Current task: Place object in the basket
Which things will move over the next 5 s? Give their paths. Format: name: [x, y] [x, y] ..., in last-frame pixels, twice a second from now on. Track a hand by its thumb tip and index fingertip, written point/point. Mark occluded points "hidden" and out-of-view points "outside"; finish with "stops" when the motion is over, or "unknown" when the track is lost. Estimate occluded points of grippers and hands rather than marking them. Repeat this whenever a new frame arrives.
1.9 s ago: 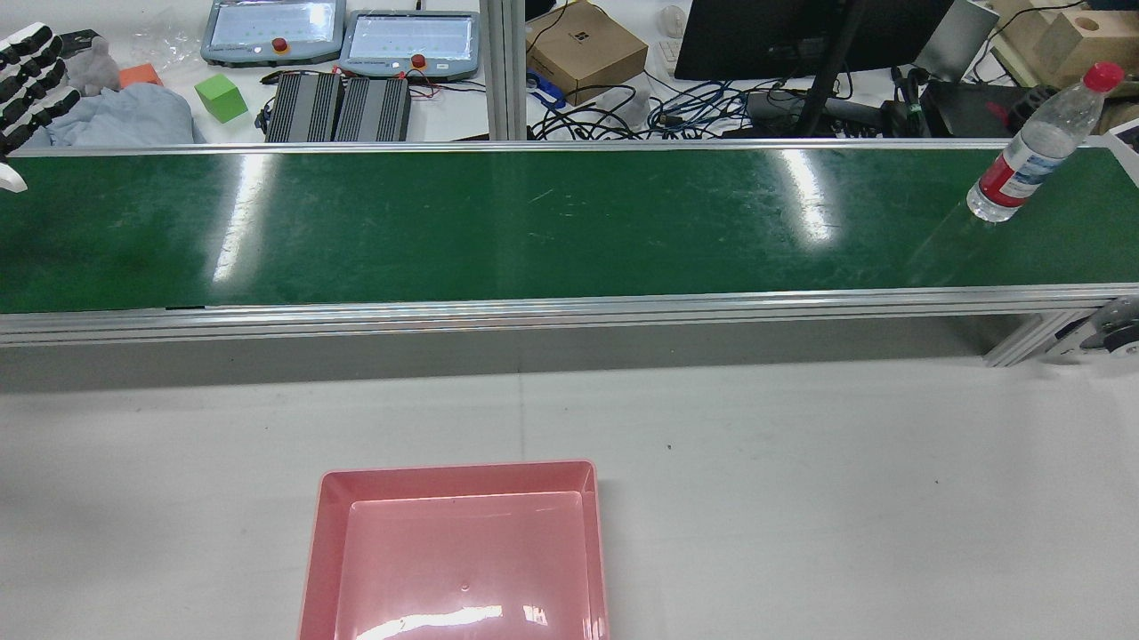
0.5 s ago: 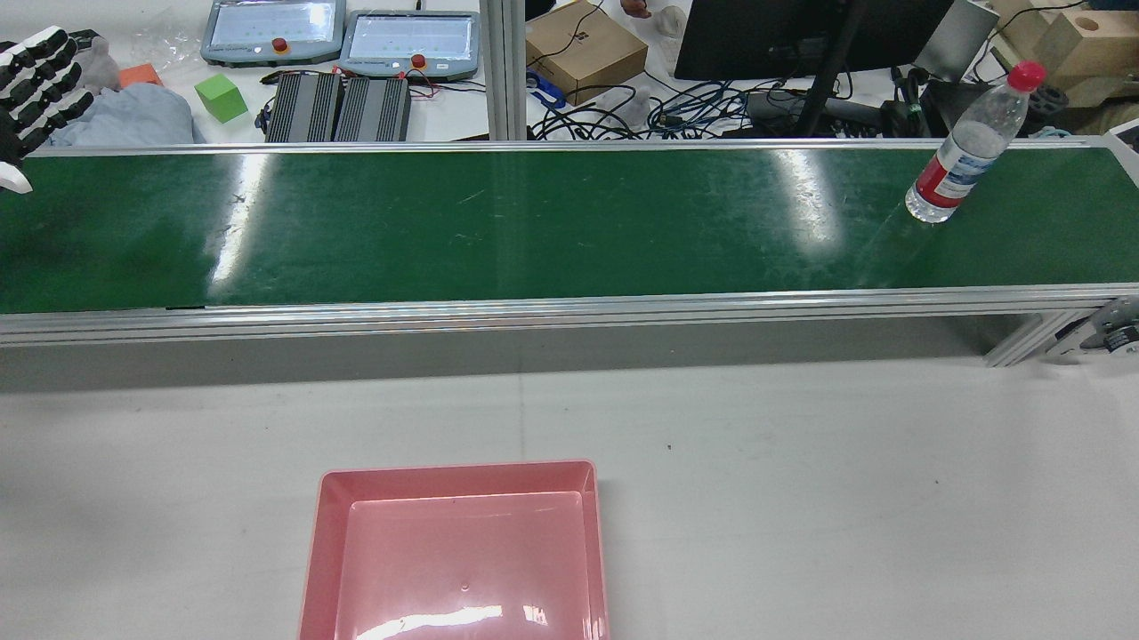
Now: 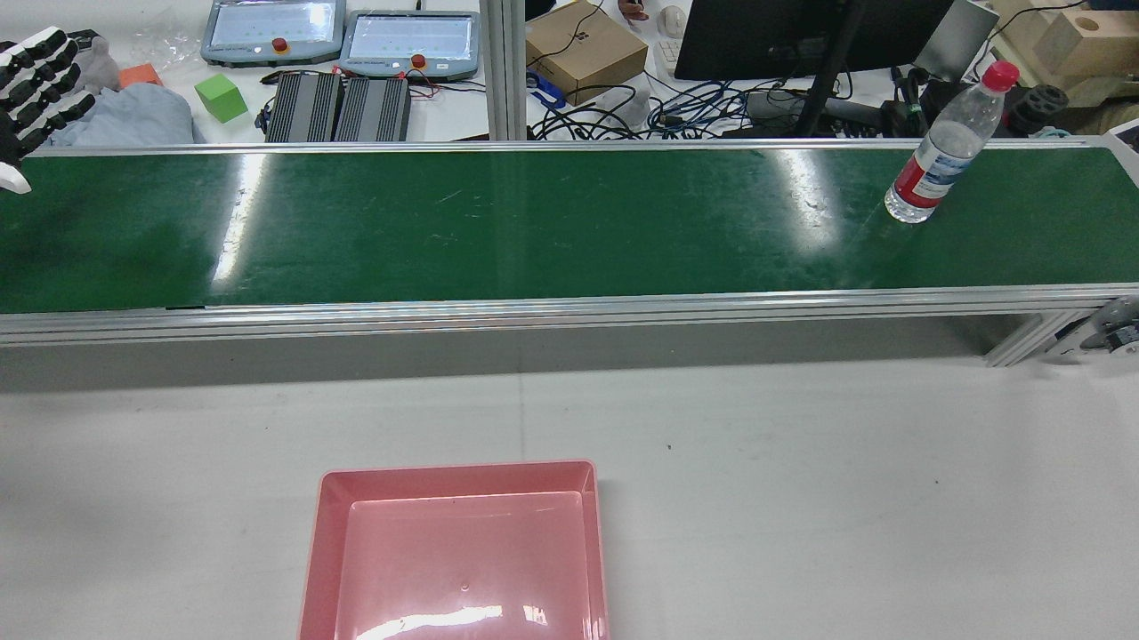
clear plastic water bottle with red cap: [947, 144] [927, 144] [904, 144] [867, 144] [853, 144] [820, 146] [797, 146] [774, 146] [746, 146] [714, 146] [692, 146]

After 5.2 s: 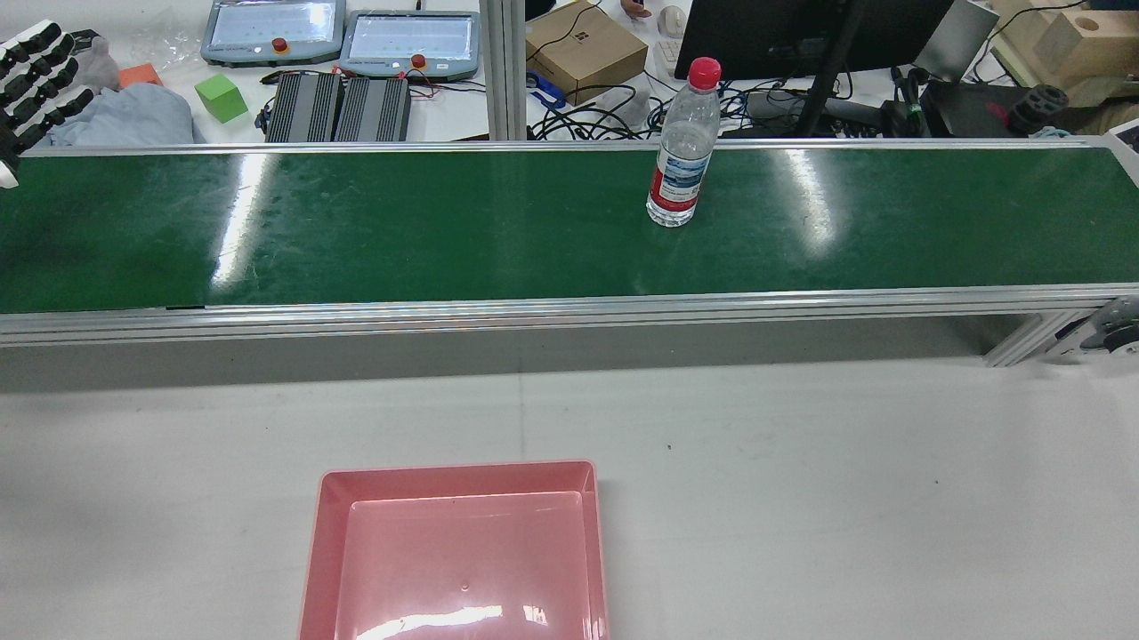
clear plastic water bottle with red cap: [683, 146] [653, 146] [623, 146] [593, 146] [564, 146] [535, 146] [515, 146] [494, 146] [468, 146] [438, 146] [405, 146]
five-fingered robot hand: [14, 185]/[55, 23] [18, 186]/[59, 25] [21, 188]/[62, 27] [34, 191]/[75, 33] [67, 199]/[105, 46] [100, 207]/[136, 59] [124, 199]/[155, 51] [150, 193]/[175, 43] [185, 197]/[200, 45] [218, 194]/[226, 45] [251, 183]/[252, 43]

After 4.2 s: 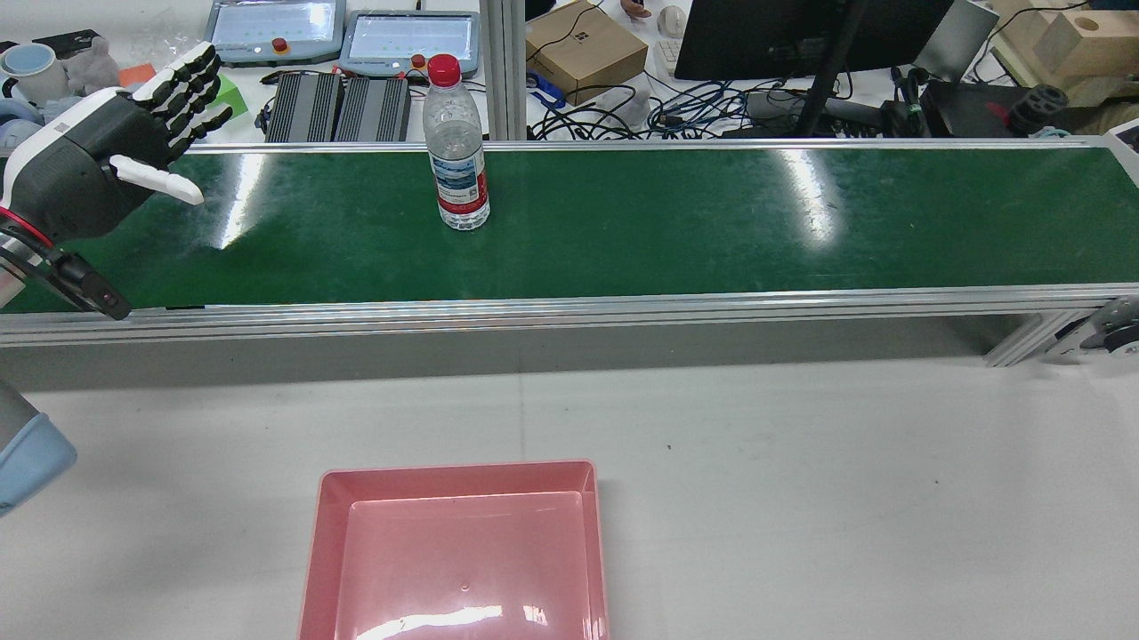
clear plastic water bottle with red cap: [456, 146] [423, 146] [389, 146] [356, 146] [326, 146] [300, 146] [269, 148] [251, 134] [264, 163] [304, 227] [349, 296]
five-fingered robot hand: [201, 199]/[212, 46] [234, 189]/[238, 44] [266, 178]/[264, 43] [297, 171]/[290, 42] [309, 181]/[303, 54] [319, 182]/[318, 66] [296, 175]/[300, 131] [273, 163]/[272, 149] [288, 199]/[277, 185] [336, 276]/[325, 245] [391, 359]/[383, 308]

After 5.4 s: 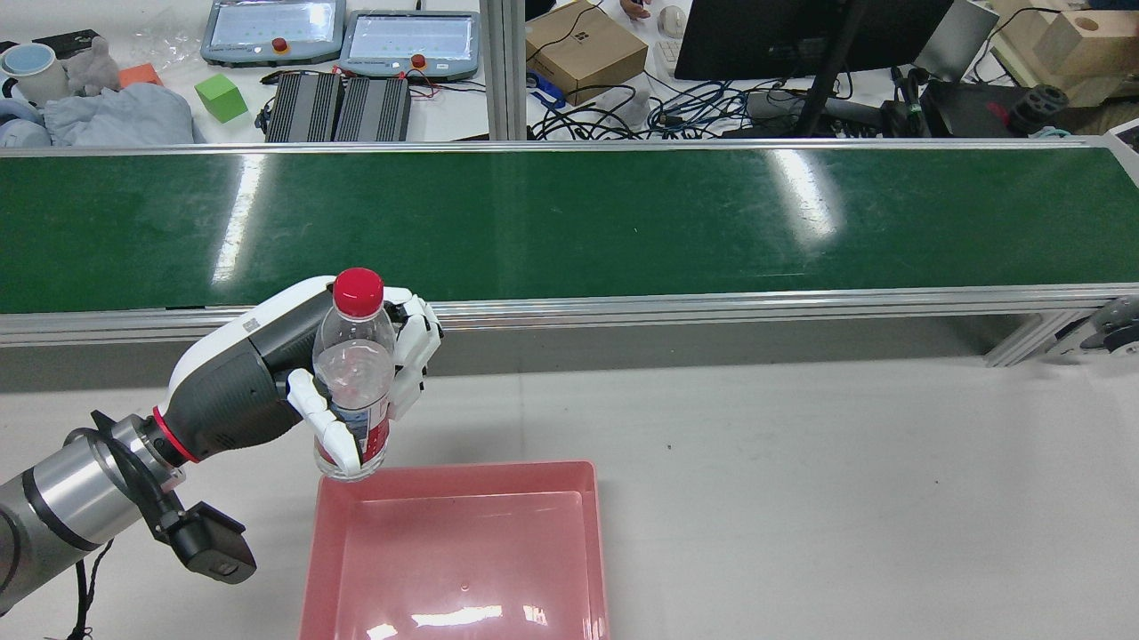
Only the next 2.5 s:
clear plastic water bottle with red cap: [354, 377] [382, 509] [429, 596] [506, 587] [546, 589] [548, 590]
five-fingered robot hand: [354, 468]/[399, 361] [313, 456]/[435, 345] [284, 449]/[459, 333] [275, 462]/[452, 323] [259, 479]/[444, 306] [253, 478]/[441, 304]

